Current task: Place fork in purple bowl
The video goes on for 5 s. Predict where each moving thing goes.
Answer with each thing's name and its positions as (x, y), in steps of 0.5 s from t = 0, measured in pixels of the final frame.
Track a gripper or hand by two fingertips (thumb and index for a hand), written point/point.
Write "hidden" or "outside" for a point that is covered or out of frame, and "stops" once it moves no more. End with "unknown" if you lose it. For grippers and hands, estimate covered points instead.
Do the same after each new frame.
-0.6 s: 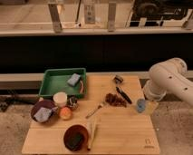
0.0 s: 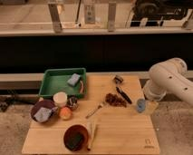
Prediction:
robot's right gripper: (149, 112)/(143, 90) (149, 112)/(143, 90) (149, 112)/(143, 90) (137, 112)/(130, 91) (131, 113)/(123, 92) (125, 113)/(117, 93) (120, 113)/(111, 93) (115, 114)/(106, 94) (109, 115)/(100, 94) (107, 115)/(98, 94) (103, 116)/(94, 95)

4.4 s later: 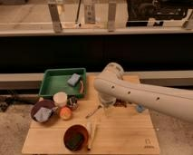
robot's right gripper: (109, 115)/(100, 94) (103, 115)/(94, 95) (99, 114)/(92, 97) (95, 113)/(88, 96) (92, 107)/(88, 98) (87, 104)/(86, 101) (85, 101)/(85, 100) (86, 98)/(85, 97) (84, 97)/(84, 95) (83, 95)/(83, 94) (83, 94)/(82, 93)

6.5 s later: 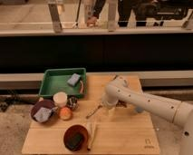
metal fork: (96, 110) (96, 110) (96, 110) (96, 110) (96, 110) (96, 110) (96, 110) (96, 110) (91, 105) (90, 104) (89, 103)
human hand: (92, 26)/(88, 25) (91, 26)/(87, 26) (90, 26)/(86, 26) (89, 26)/(85, 26) (88, 26)/(84, 26) (87, 26)/(83, 27) (86, 26)/(83, 27) outside outside outside outside
robot's right gripper: (108, 115)/(97, 99) (104, 113)/(92, 98) (101, 117)/(90, 103) (101, 117)/(90, 103) (98, 115)/(91, 107) (94, 110)/(93, 108) (96, 111)/(91, 105) (99, 119)/(89, 105) (100, 120)/(89, 105) (101, 113)/(92, 98) (100, 112)/(95, 96)

